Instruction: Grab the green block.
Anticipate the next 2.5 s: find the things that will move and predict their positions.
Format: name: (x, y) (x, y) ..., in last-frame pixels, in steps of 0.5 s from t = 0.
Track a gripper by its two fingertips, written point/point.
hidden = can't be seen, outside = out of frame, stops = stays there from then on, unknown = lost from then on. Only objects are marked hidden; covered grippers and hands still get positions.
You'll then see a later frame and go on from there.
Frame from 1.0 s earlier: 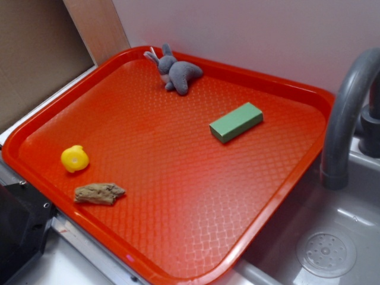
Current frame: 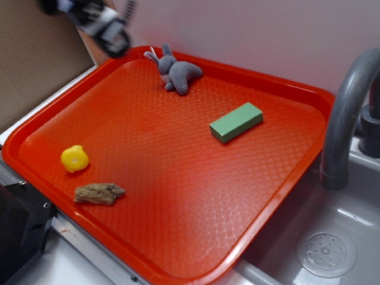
green block: (236, 122) (236, 122) (236, 120) (233, 116) (229, 119) (187, 94)
robot's right gripper: (94, 24)/(118, 40) (189, 65)/(218, 80) (221, 104)/(251, 125) (234, 108)/(262, 131) (232, 117)/(253, 136) (180, 60)/(198, 78)

